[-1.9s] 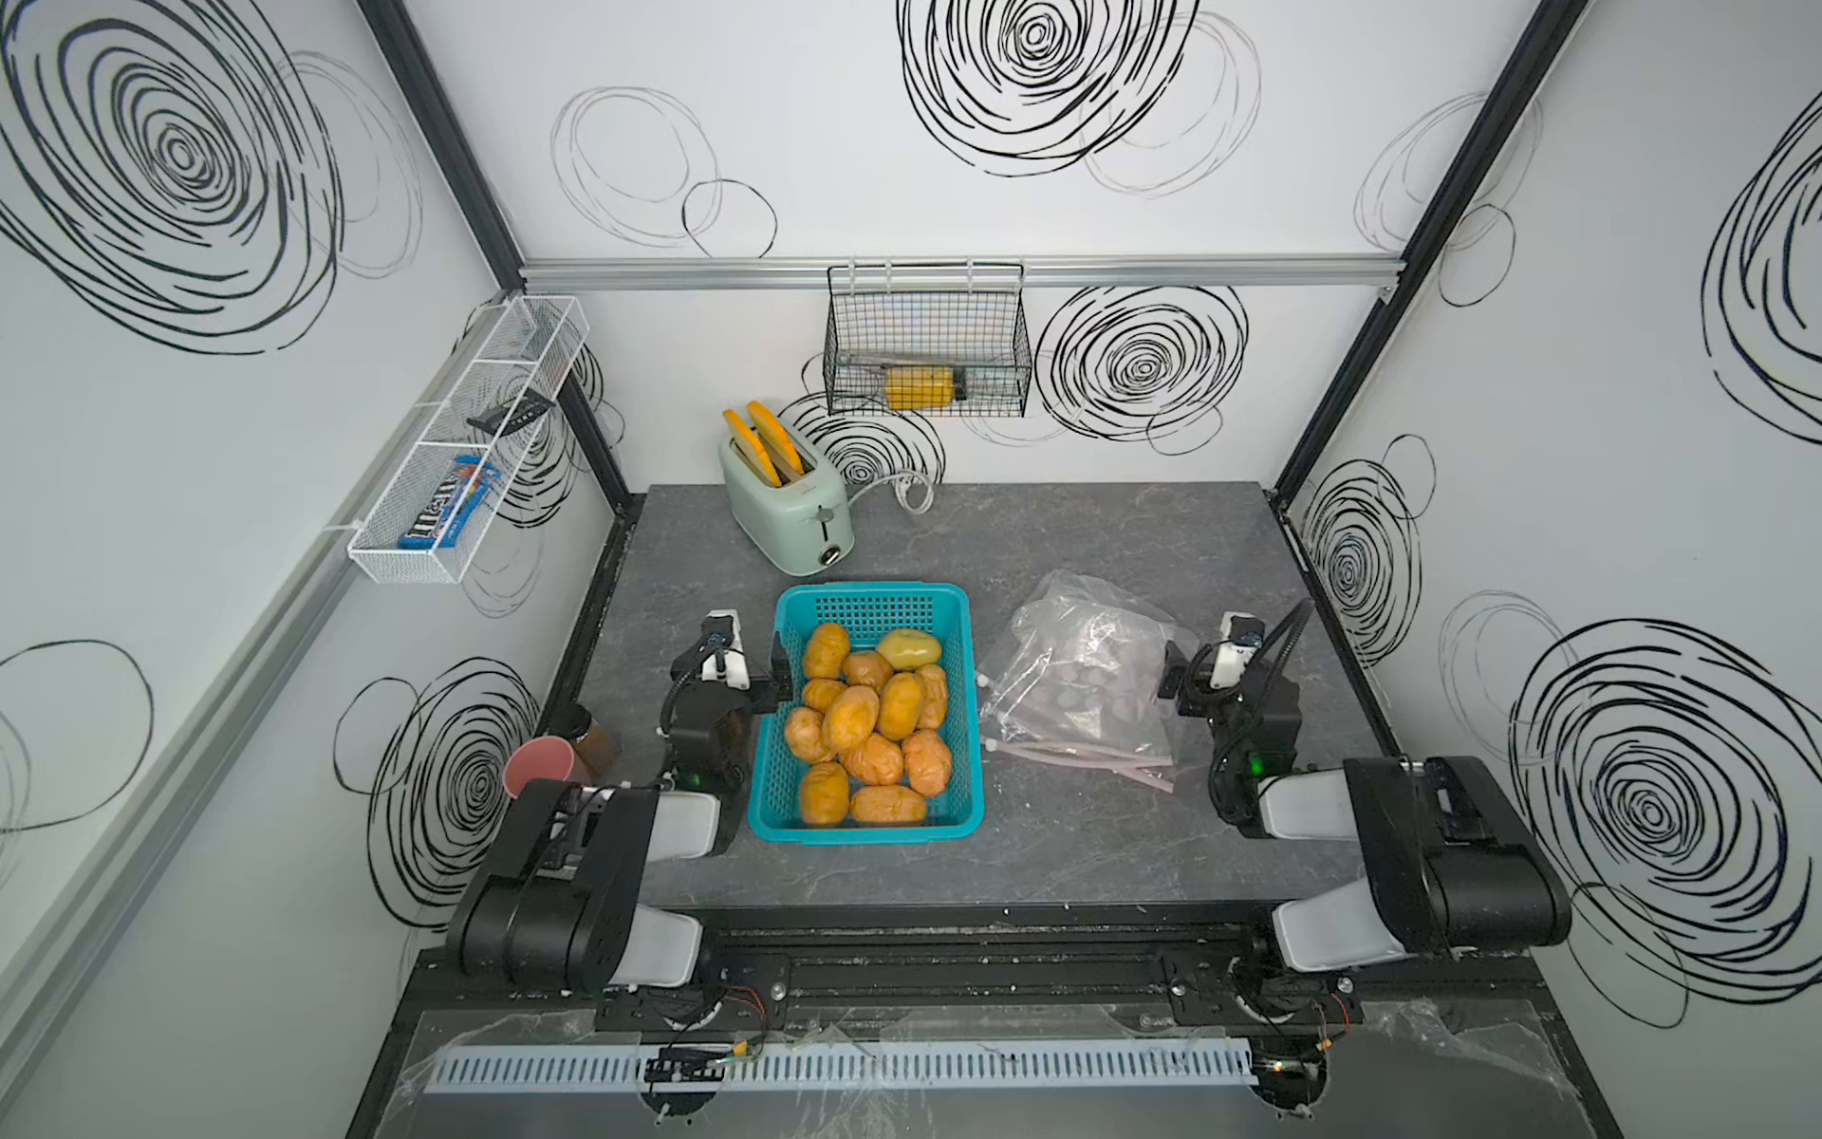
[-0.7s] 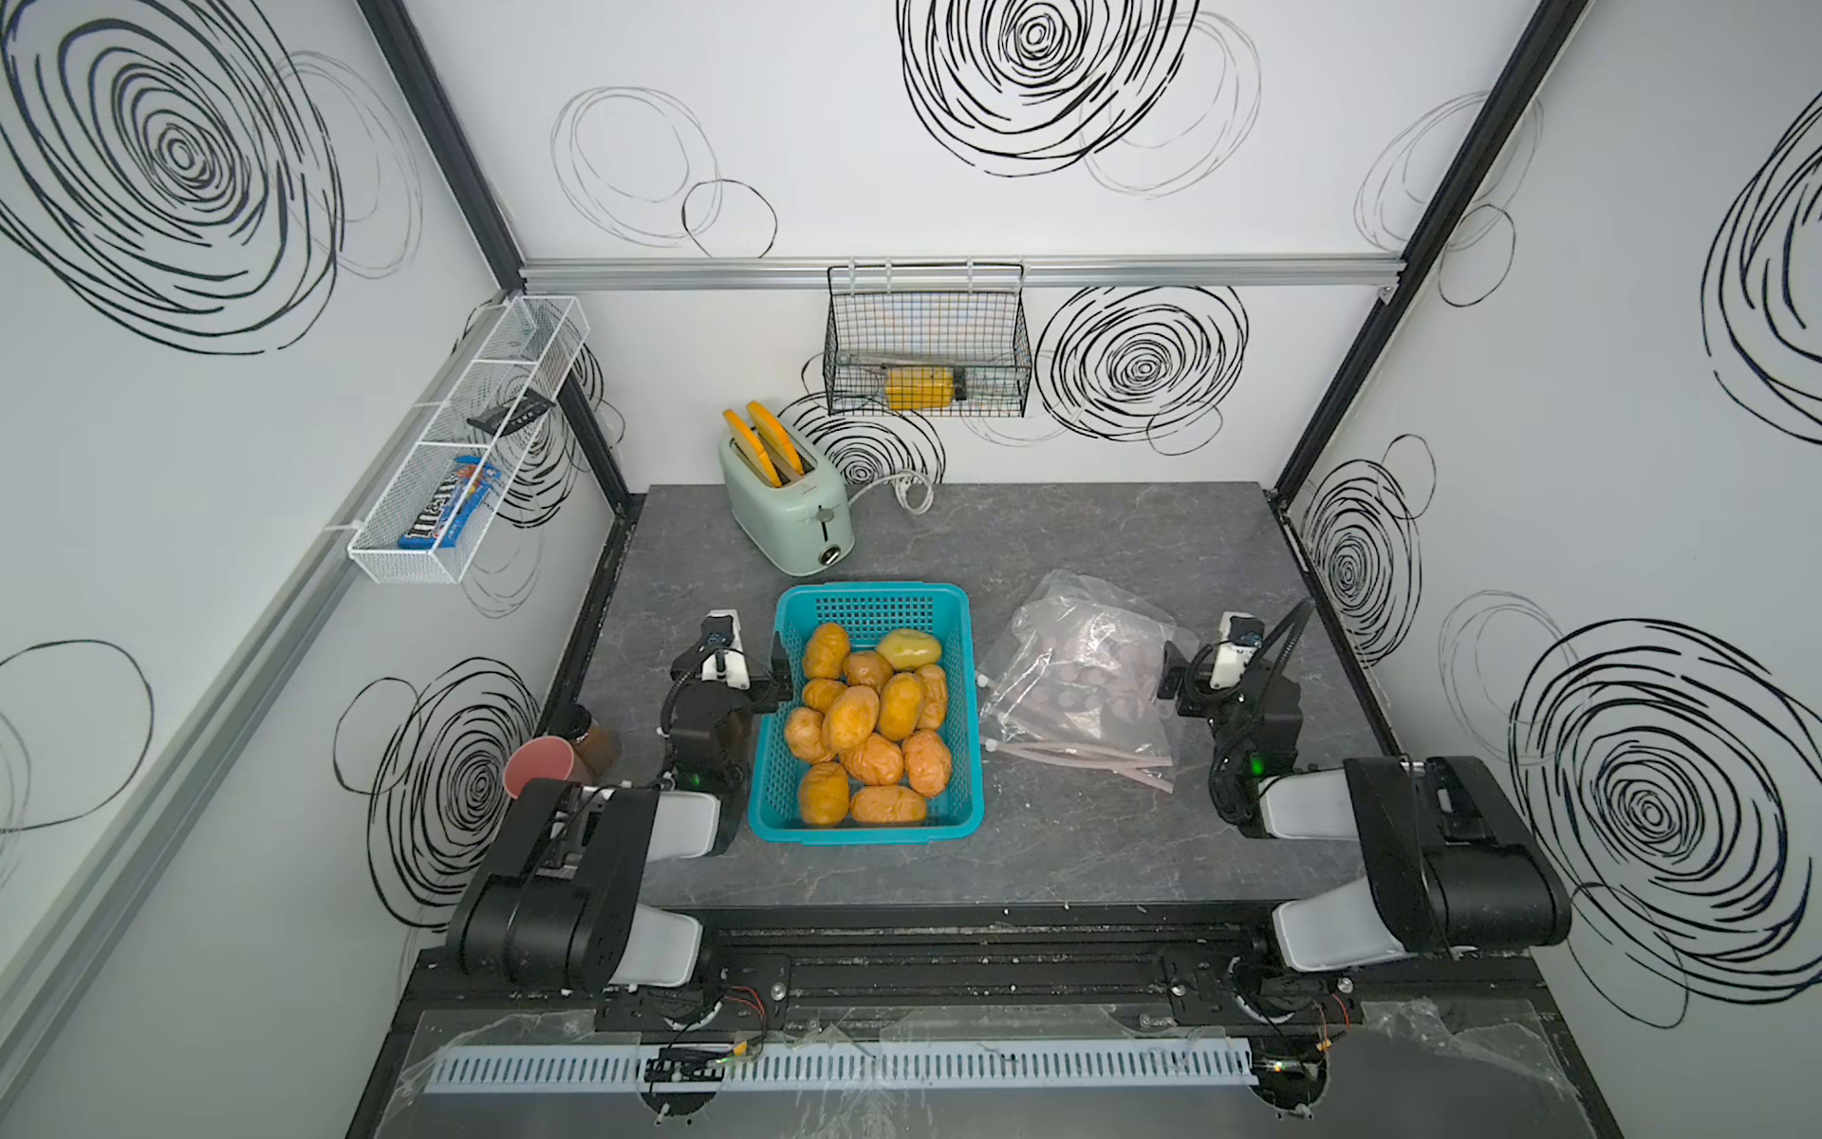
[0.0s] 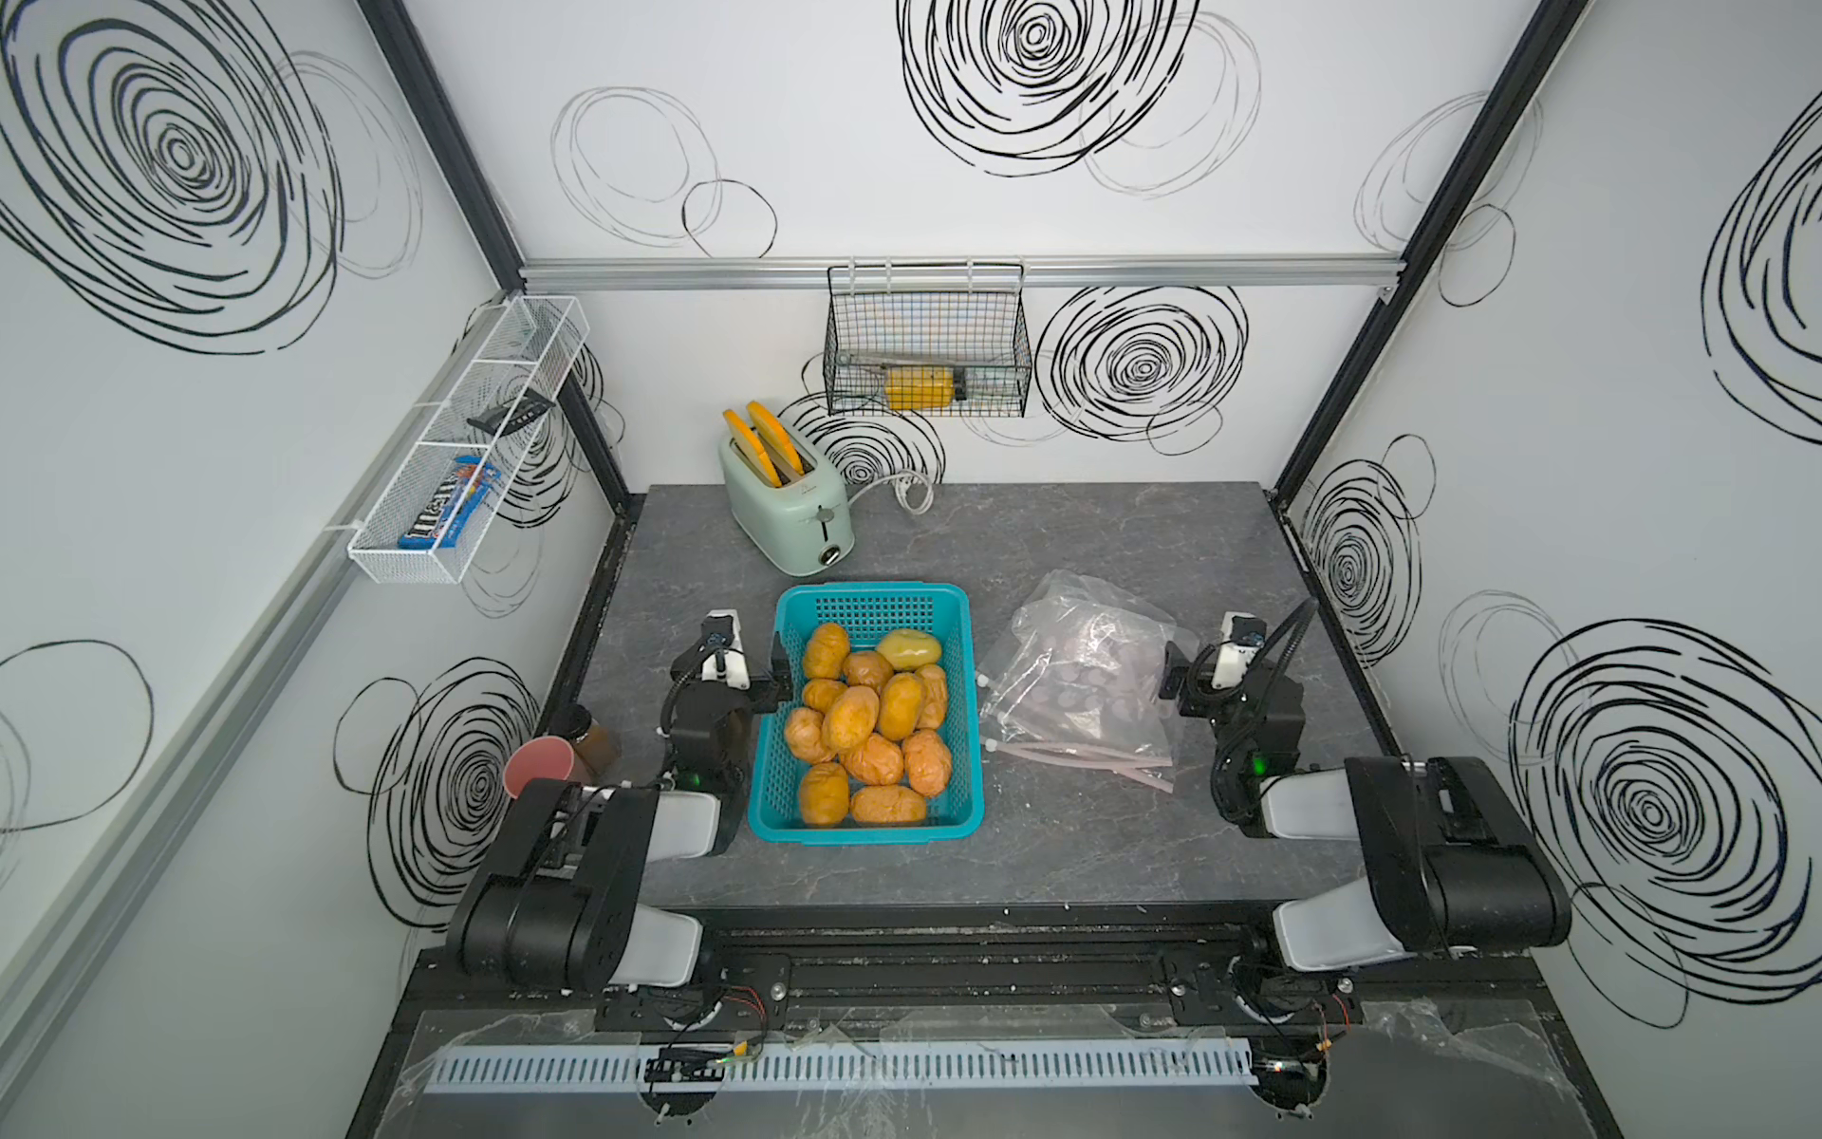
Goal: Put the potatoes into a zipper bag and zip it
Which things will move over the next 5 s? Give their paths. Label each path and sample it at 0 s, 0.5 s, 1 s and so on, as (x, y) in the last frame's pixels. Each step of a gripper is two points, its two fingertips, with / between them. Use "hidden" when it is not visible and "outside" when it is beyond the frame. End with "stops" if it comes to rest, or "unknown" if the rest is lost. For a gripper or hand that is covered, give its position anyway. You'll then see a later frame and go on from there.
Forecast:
robot's left gripper: (708, 639)/(778, 637) (708, 639)/(778, 637) (708, 639)/(778, 637) (713, 643)/(784, 648) (701, 641)/(743, 625) (691, 596)/(751, 574) (700, 663)/(771, 653) (696, 665)/(768, 655) (696, 665)/(768, 655) (696, 665)/(768, 656) (717, 665)/(787, 659)
robot's right gripper: (1172, 645)/(1239, 650) (1172, 645)/(1239, 650) (1172, 645)/(1239, 650) (1184, 620)/(1253, 628) (1270, 599)/(1311, 643) (1126, 575)/(1183, 582) (1025, 739)/(1059, 695) (1062, 772)/(1082, 729) (1067, 750)/(1081, 721) (1076, 691)/(1077, 691) (1093, 654)/(1094, 654)

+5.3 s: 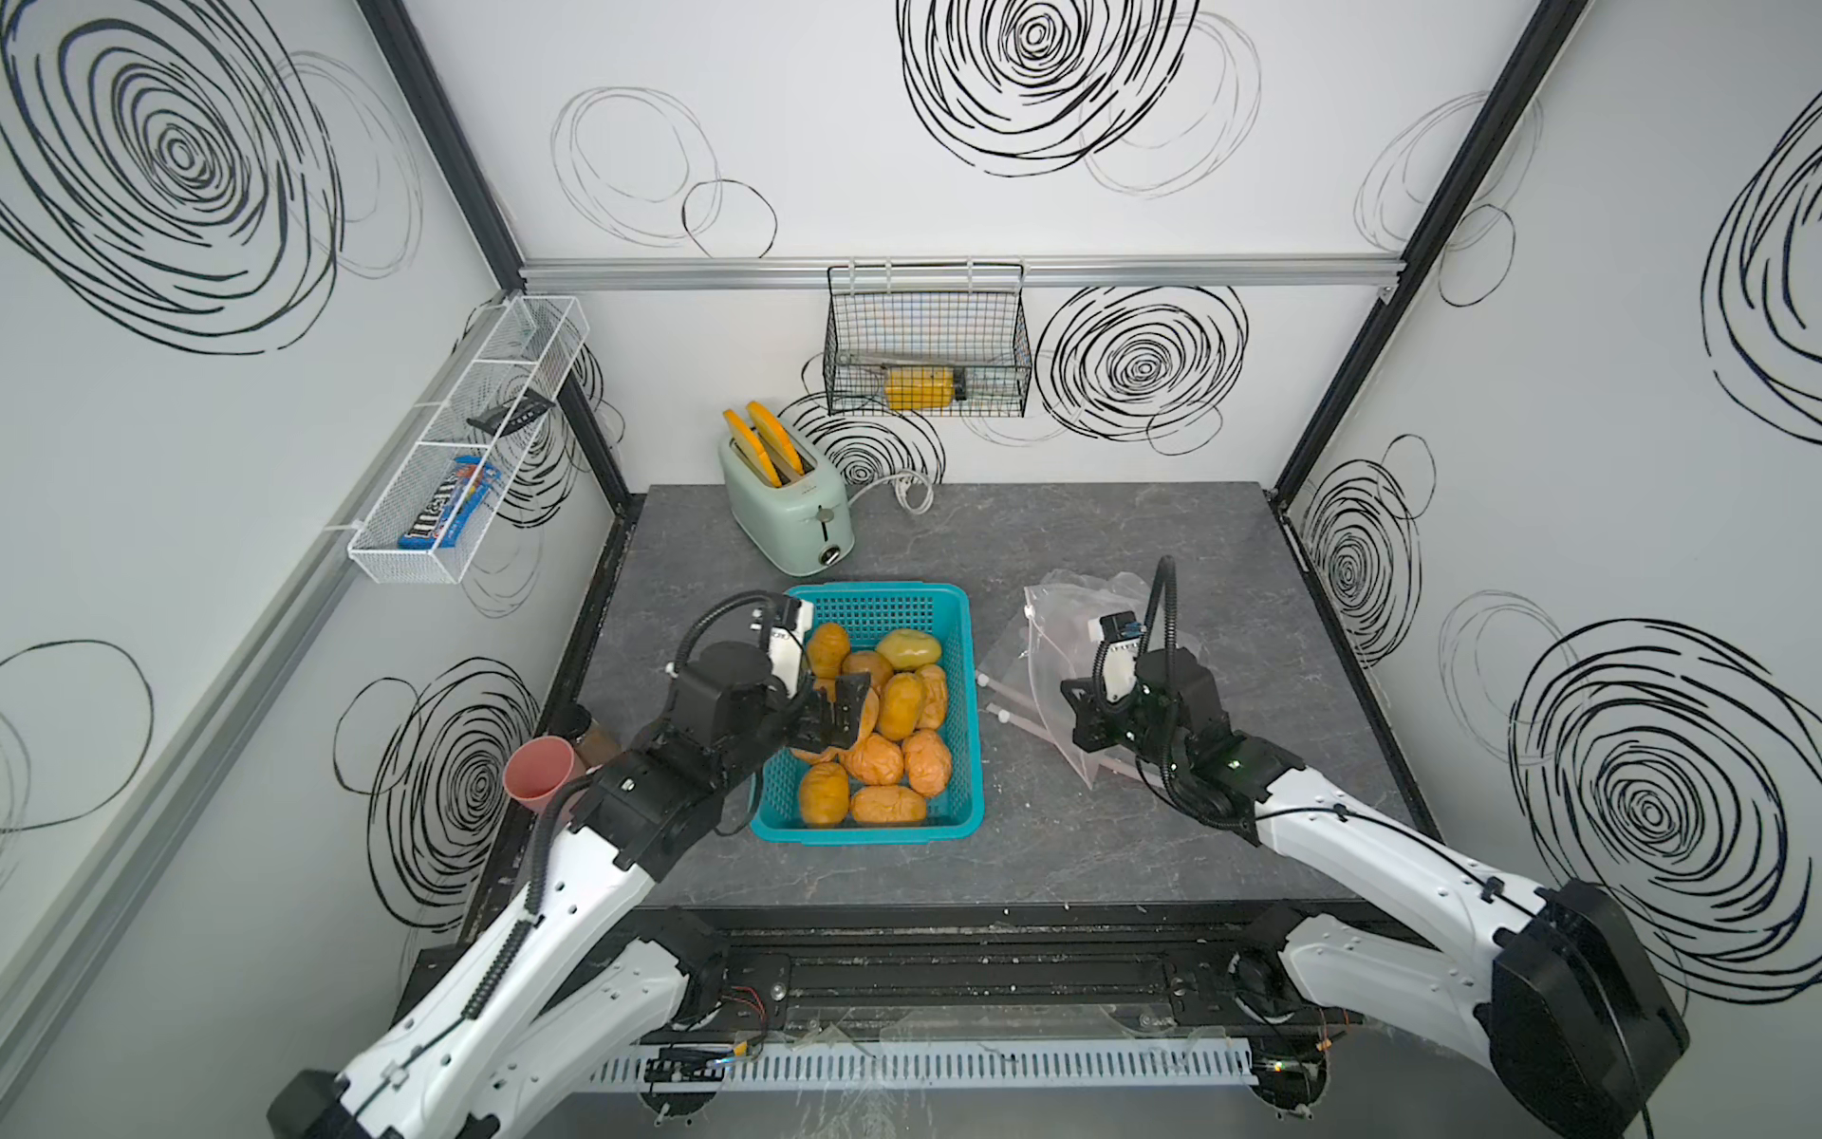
clear zipper bag: (1085, 678) (1078, 680) (1073, 683) (1073, 683) (1073, 683) (1071, 685) (1068, 688) (1061, 694) (1055, 703) stops
orange potato: (848, 718) hidden hidden hidden hidden hidden (1022, 712) (1005, 702) (1007, 713) (1016, 742) (1032, 755)
robot's left gripper: (791, 663)/(865, 677) (802, 685)/(874, 702) (808, 705)/(879, 724) (821, 714)/(876, 728) (829, 717)/(874, 728) (944, 720)/(983, 746) (1005, 728)/(1040, 750) (984, 711)/(1019, 722) (987, 718)/(1027, 730) (972, 713)/(1026, 726) (905, 659)/(961, 667)
robot's right gripper: (1066, 685)/(1066, 685) (1050, 686)/(1050, 685) (1049, 692)/(1050, 691) (1050, 694)/(1050, 694) (1051, 695)/(1051, 695) (1050, 696)/(1051, 696) (1041, 698)/(1041, 698) (1034, 702)/(1035, 702) stops

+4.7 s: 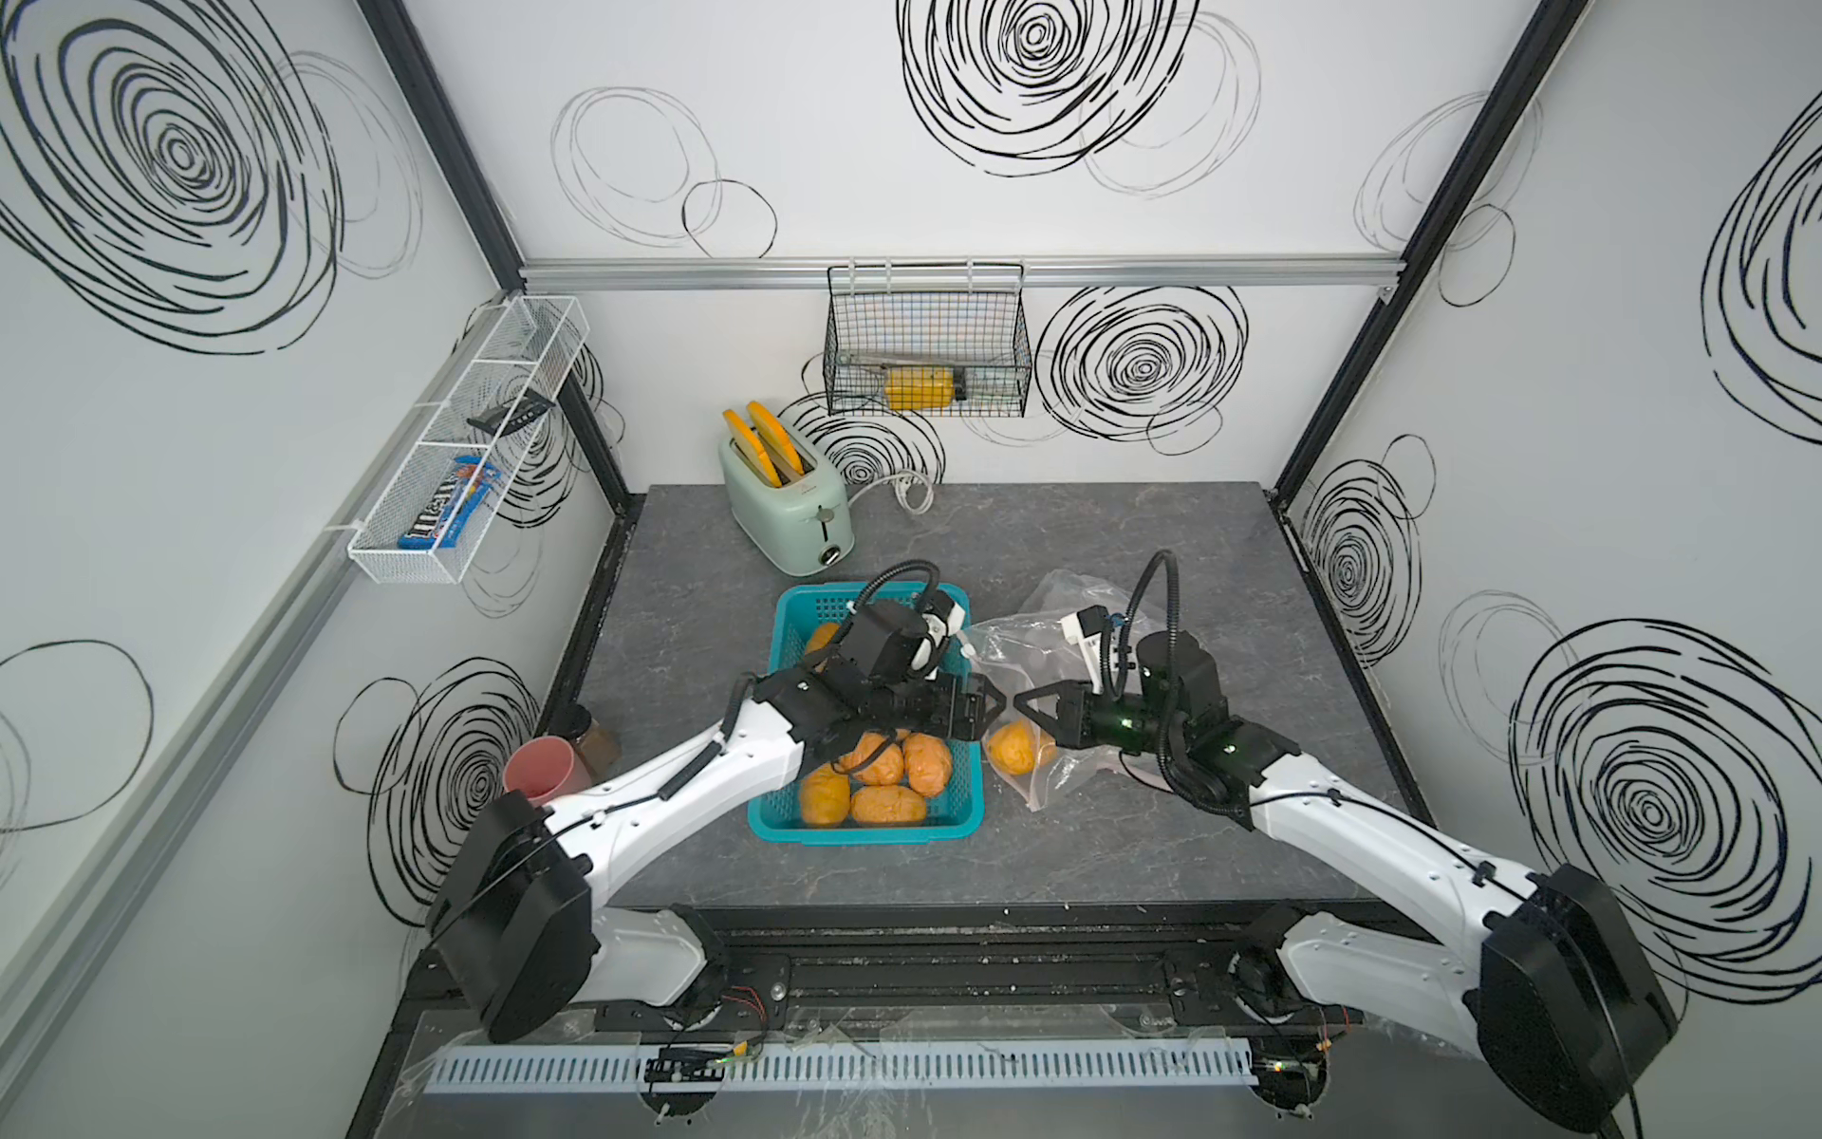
orange potato: (1016, 746) (1042, 760) stops
yellow-orange potato: hidden (900, 703) (900, 703) hidden hidden hidden (911, 683) (990, 699) (1043, 706) (1014, 696) (1009, 699)
robot's left gripper: (949, 693)/(1004, 704) (899, 676)/(954, 685) (871, 686)/(928, 695) (867, 707)/(931, 719) (870, 697)/(930, 706) (878, 697)/(923, 705) (877, 665)/(917, 669) (988, 696)/(1016, 716) (1031, 680)/(1058, 693) (984, 673)/(1019, 683) (971, 672)/(1022, 690)
robot's right gripper: (1017, 700)/(1018, 700) (1027, 701)/(1027, 701) (1048, 670)/(1048, 670) (1046, 680)/(1046, 680) (1045, 688)/(1045, 688) (1046, 688)/(1046, 688) (1047, 690)/(1048, 690) (1039, 691)/(1040, 691) (1039, 696)/(1039, 696) (1030, 704)/(1031, 704) (1023, 687)/(1023, 687)

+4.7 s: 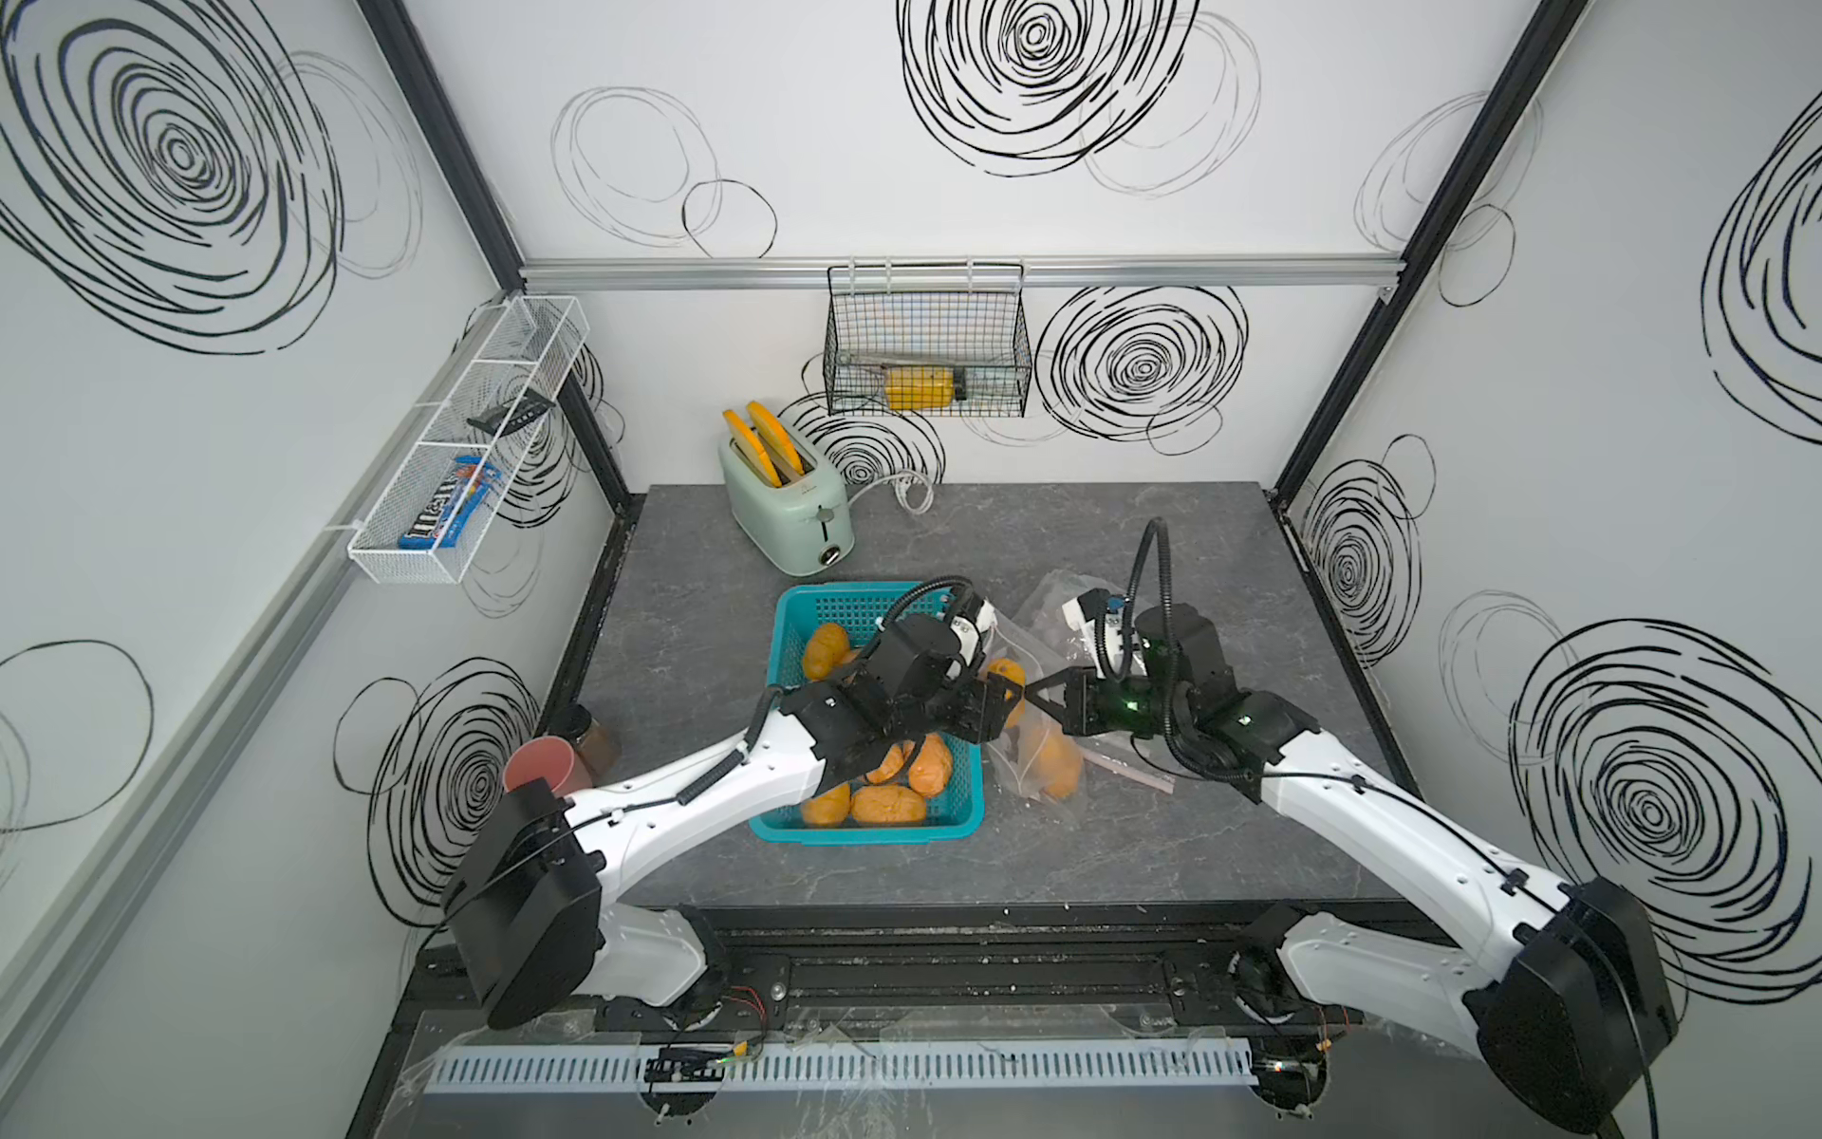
robot's left gripper: (980, 679)/(1020, 693) (965, 663)/(1023, 684) (854, 626)/(922, 635) (806, 716)/(874, 709) (783, 723)/(857, 713) (788, 734)/(858, 723) (816, 738)/(882, 729) (830, 730)/(891, 720) (843, 722)/(884, 715) (843, 707)/(878, 702) (824, 723)/(887, 714)

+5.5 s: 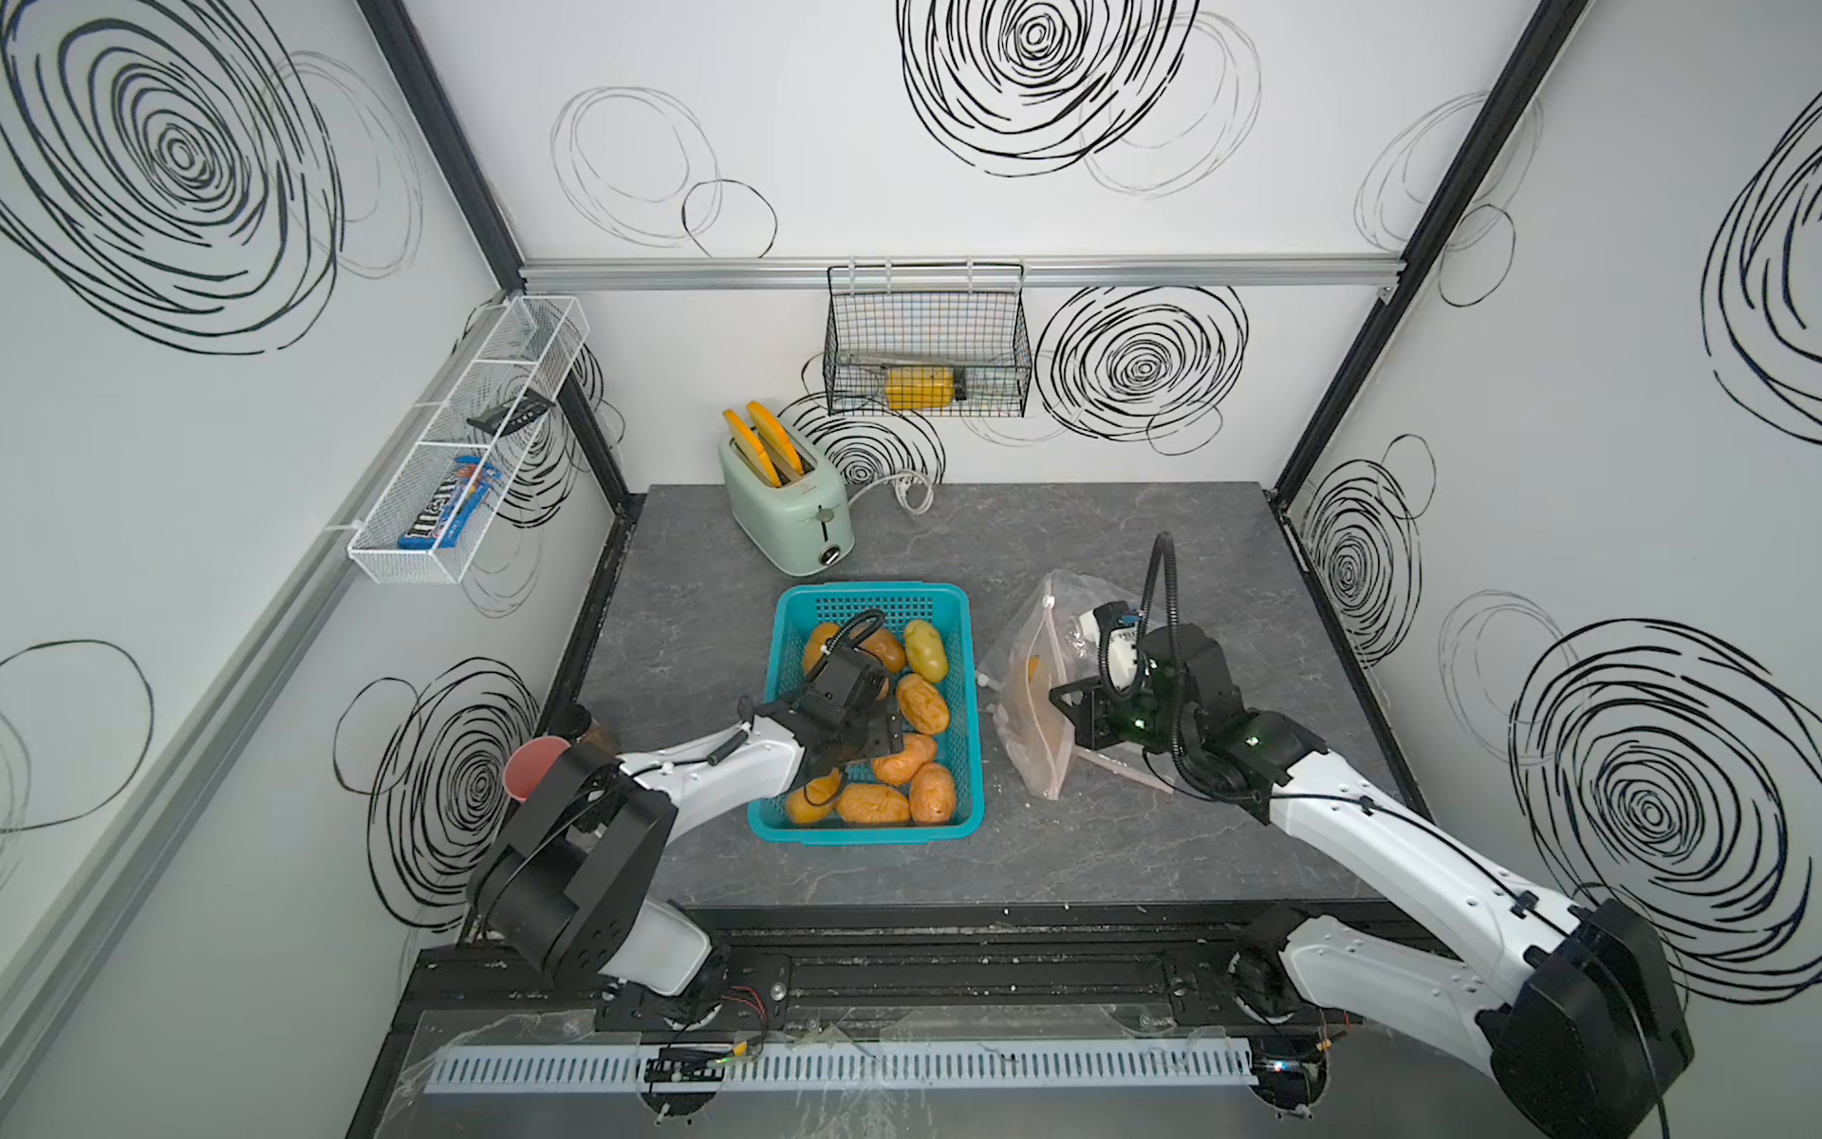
clear zipper bag: (1042, 686) (1042, 686) (1042, 686) (1043, 687) (1051, 689) (1042, 699) (1033, 709) (1024, 718) stops
yellow-orange potato: (1033, 689) (1033, 689) (1033, 689) (1033, 689) hidden (1028, 695) (1020, 696) (1009, 698) (1001, 699) stops
orange potato: hidden hidden (868, 718) (1011, 716) (1056, 703) (1018, 705) (1000, 707) (995, 711) (987, 721) (979, 731) (981, 735)
robot's left gripper: (842, 732)/(897, 725) (849, 729)/(901, 723) (844, 711)/(896, 705) (990, 703)/(1035, 720) (1024, 695)/(1068, 705) (960, 705)/(1007, 706) (964, 698)/(1015, 703) (947, 709)/(1000, 714) (945, 714)/(996, 715) (964, 723)/(1005, 708) (964, 729)/(1012, 707)
robot's right gripper: (1052, 696)/(1052, 696) (1052, 696)/(1052, 696) (1052, 698)/(1052, 698) (1050, 698)/(1051, 697) (1055, 701)/(1056, 700) (1047, 704)/(1048, 704) (1022, 719)/(1023, 719) (1015, 718)/(1015, 718) (1003, 725)/(1003, 725) stops

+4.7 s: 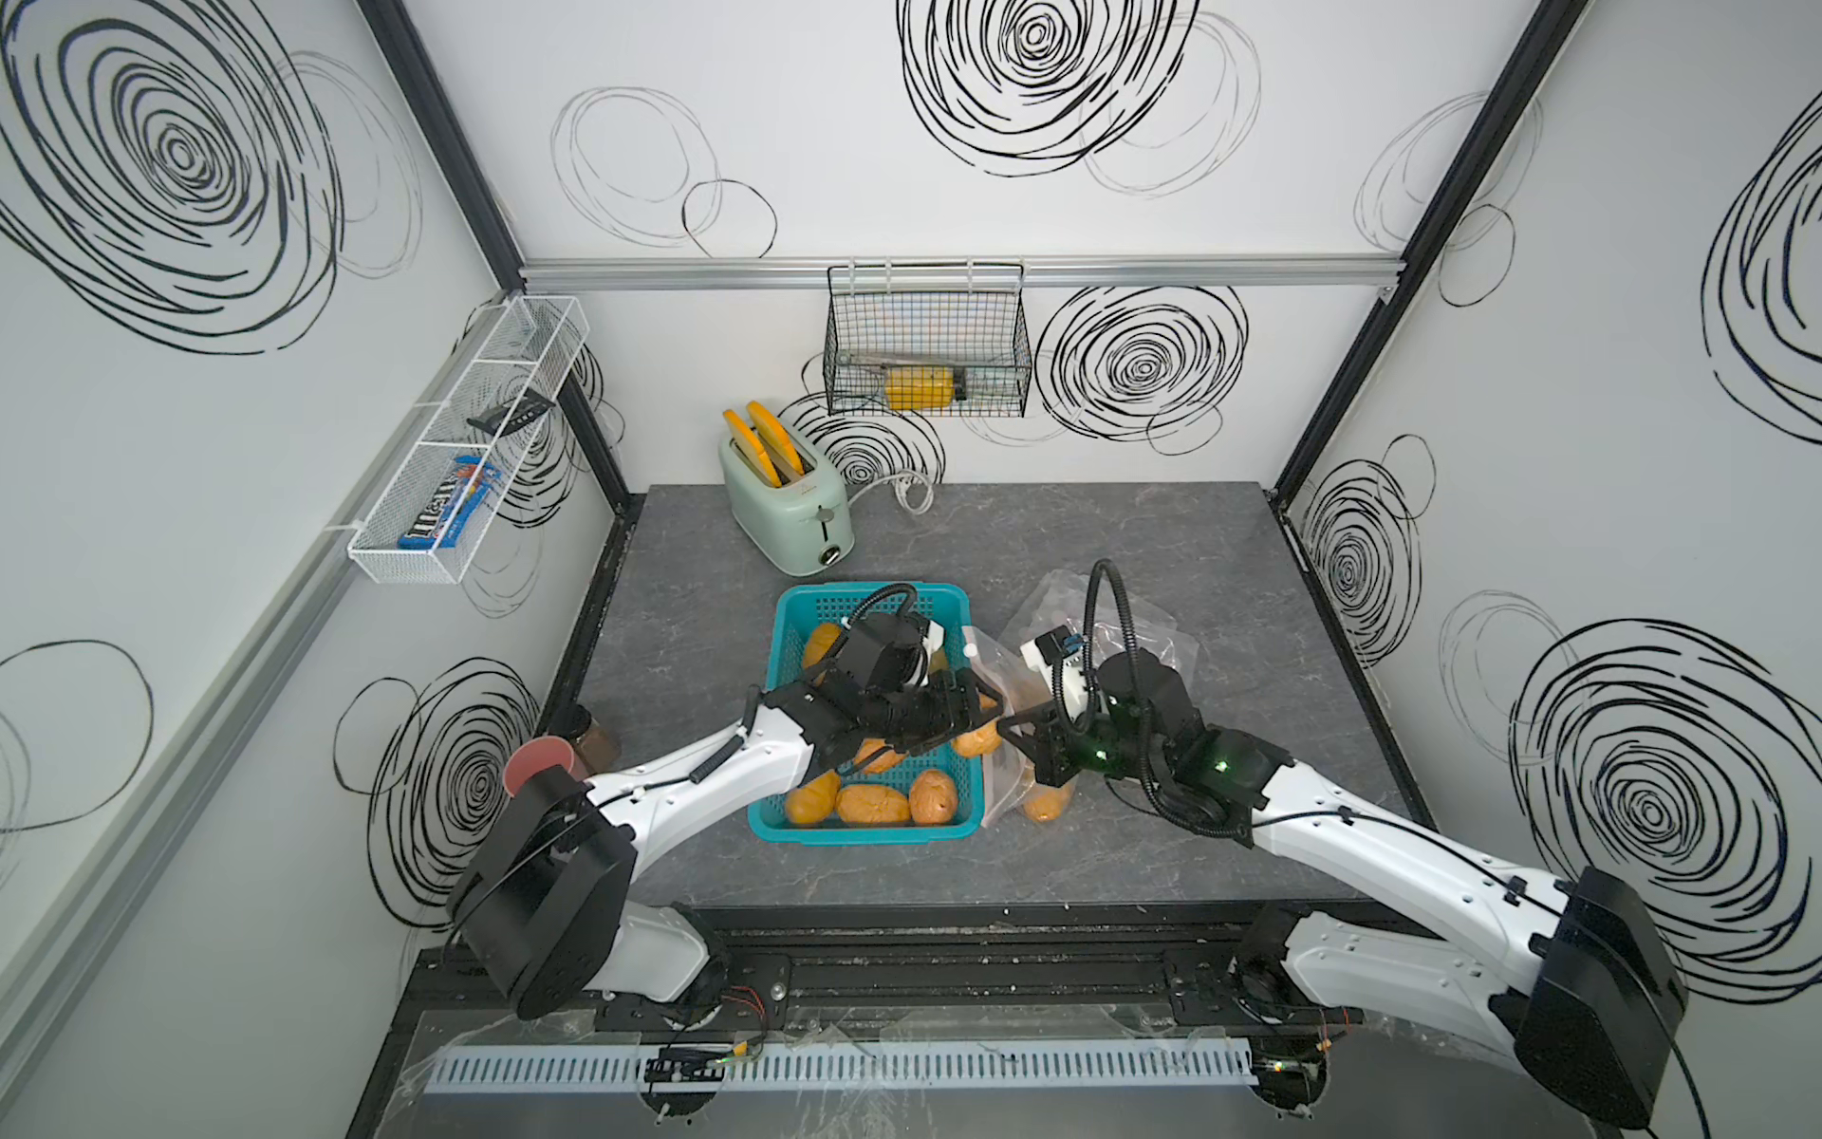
robot's left gripper: (968, 727)/(1008, 709) (961, 726)/(1011, 703) (971, 730)/(999, 719) (985, 732)/(1001, 727) (978, 706)/(1007, 705) (934, 684)/(971, 685) (833, 692)/(899, 681) (819, 703)/(880, 684) (839, 703)/(892, 684) (849, 692)/(894, 677) (849, 679)/(891, 668)
robot's right gripper: (998, 728)/(999, 728) (999, 718)/(999, 718) (1003, 711)/(1003, 711) (1003, 710)/(1003, 710) (1008, 699)/(1008, 699) (1023, 687)/(1023, 687) (1025, 692)/(1026, 691) (1026, 700)/(1027, 700) stops

